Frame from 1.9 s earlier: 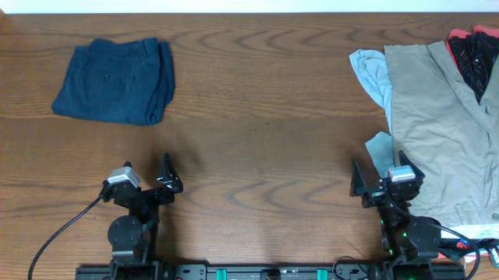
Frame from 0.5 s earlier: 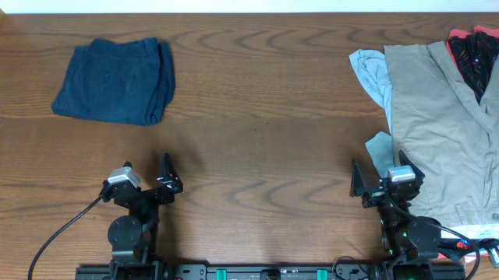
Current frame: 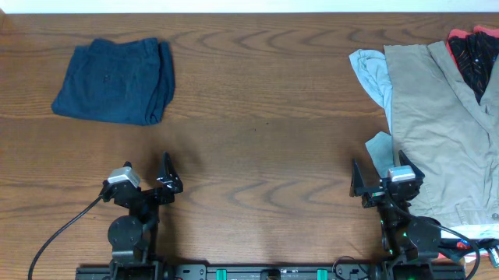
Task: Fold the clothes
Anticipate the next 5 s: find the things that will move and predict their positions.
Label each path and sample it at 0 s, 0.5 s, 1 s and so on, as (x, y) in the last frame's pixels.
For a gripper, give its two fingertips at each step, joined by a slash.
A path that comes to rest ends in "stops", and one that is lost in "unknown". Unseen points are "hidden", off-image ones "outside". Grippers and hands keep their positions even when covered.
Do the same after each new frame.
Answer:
robot's left gripper: (132, 163)/(168, 158) (132, 163)/(168, 158) (132, 163)/(168, 158) (135, 164)/(169, 158) (131, 142)/(169, 134) (136, 136)/(173, 127) stops
robot's right gripper: (354, 160)/(397, 152) (354, 160)/(397, 152) (356, 158)/(400, 151) (358, 156)/(400, 151) (363, 131)/(407, 129) (372, 90)/(413, 92) (390, 81)/(411, 87) (390, 94)/(402, 99) (407, 91)/(407, 91) (395, 108)/(407, 113) (395, 128)/(401, 130)

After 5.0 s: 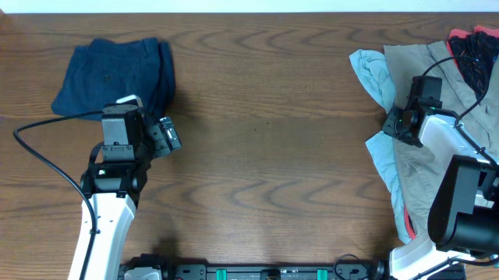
khaki shorts: (448, 140) (439, 130) (404, 125) (383, 131) (363, 138) (336, 126) (304, 103) (273, 80) (267, 79) (267, 79) (245, 131)
light blue shirt: (396, 132) (392, 129) (380, 123) stops
black and red printed jersey: (460, 144) (456, 143) (441, 144) (440, 145) stops
robot's left gripper: (136, 136)/(173, 127) (136, 136)/(173, 127) (136, 136)/(173, 127) (135, 131)/(173, 122) (191, 121)/(224, 120) (272, 145)/(298, 149) (253, 82)/(254, 82) (194, 97)/(223, 82) (226, 139)/(255, 130) (236, 145)/(236, 145) (152, 191)/(152, 190)
robot's right gripper: (395, 128)/(401, 130) (388, 112)/(388, 112) (285, 121)/(285, 121) (304, 134)/(335, 119) (345, 120)/(382, 123) (383, 115)/(423, 128) (393, 122)/(432, 137) (393, 118)/(432, 129) (378, 103)/(409, 104) (368, 106)/(397, 105) (366, 125)/(385, 124)

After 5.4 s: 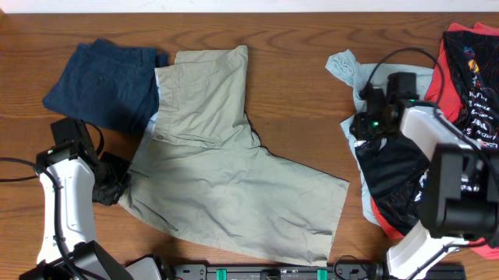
light blue shirt: (378, 118) (408, 136) (433, 150) (432, 148) (431, 147) (431, 144) (432, 139) stops
black and red printed jersey: (437, 145) (457, 151) (473, 156) (473, 156) stops
robot's left gripper: (127, 182)/(128, 181) (134, 180)/(134, 179) stops
robot's right gripper: (352, 128)/(359, 128) (428, 128)/(444, 134) (432, 109)/(451, 117) (386, 122)/(406, 124) (436, 150)/(465, 160) (340, 90)/(362, 89) (258, 97)/(277, 89) (205, 115)/(213, 101) (211, 113)/(211, 113) (228, 103)/(237, 99) (212, 121)/(223, 113)

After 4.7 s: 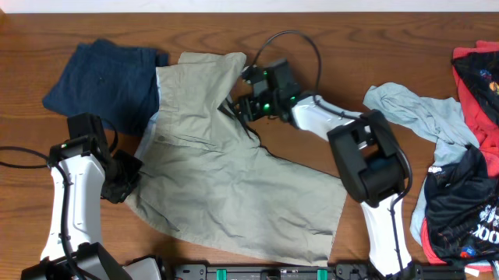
khaki shorts: (226, 173) (224, 175) (256, 158) (264, 155) (272, 152) (280, 149) (287, 146) (294, 142) (297, 141) (282, 148) (267, 155)
robot's left gripper: (137, 181)/(138, 180) (137, 181)/(138, 180) (139, 180)/(140, 180) (136, 173)/(137, 172) (138, 156)/(138, 155) (139, 156)/(139, 155) (139, 156)/(139, 155) (139, 156)/(139, 155) (139, 157)/(139, 156) (140, 169)/(145, 164) (140, 172)/(146, 166)
robot's right gripper: (228, 110)/(239, 105) (219, 118)/(219, 118) (318, 92)/(319, 92) (349, 123)/(359, 120) (363, 81)/(380, 83) (357, 97)/(366, 99) (402, 114)/(402, 114) (410, 88)/(418, 92) (318, 76)/(324, 76) (263, 89)/(268, 88) (212, 135)/(218, 131)

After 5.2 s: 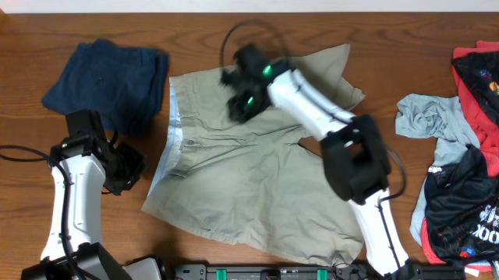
khaki shorts: (261, 158) (261, 158) (261, 158) (266, 158) (277, 158) (278, 158) (280, 158) (280, 156) (279, 148) (277, 140) (279, 131)
robot's left gripper: (141, 173)/(146, 166) (140, 173)/(146, 166) (140, 170)/(145, 163) (139, 170)/(145, 163) (137, 173)/(148, 159) (140, 185)/(155, 170) (160, 195)/(166, 190) (183, 186)/(183, 186) (187, 195)/(188, 194) (182, 188)/(182, 187) (175, 166)/(176, 166)
robot's right gripper: (233, 116)/(243, 110) (350, 76)/(369, 77) (354, 100)/(368, 103) (374, 84)/(374, 84) (380, 133)/(406, 136) (379, 119)/(408, 128) (377, 130)/(407, 145) (346, 177)/(370, 193) (332, 216)/(332, 216) (314, 194)/(314, 194) (330, 141)/(330, 141)

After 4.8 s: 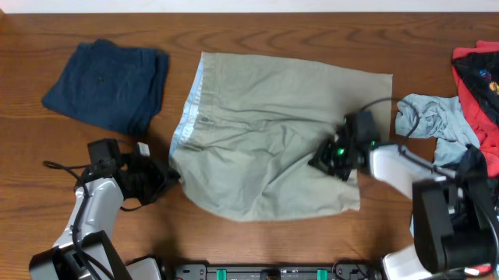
khaki shorts: (276, 135) (284, 124) (289, 117) (287, 121) (284, 126) (284, 112) (284, 95) (285, 79) (283, 81) (281, 84) (281, 88)
robot's left gripper: (178, 176)/(179, 176) (185, 165)/(185, 165) (191, 172)/(191, 172) (187, 185)/(187, 185) (186, 192)/(187, 192) (172, 157)/(173, 157) (160, 99)/(161, 99) (174, 53)/(185, 48) (181, 94)/(203, 78) (180, 107)/(205, 93) (192, 128)/(193, 128)
robot's right gripper: (312, 164)/(312, 164) (346, 146)/(354, 151) (357, 174)/(382, 197) (353, 196)/(377, 223) (367, 208)/(367, 208) (385, 159)/(385, 159) (391, 81)/(391, 81) (374, 18)/(384, 24) (354, 59)/(383, 72) (357, 90)/(374, 95) (378, 126)/(384, 127)

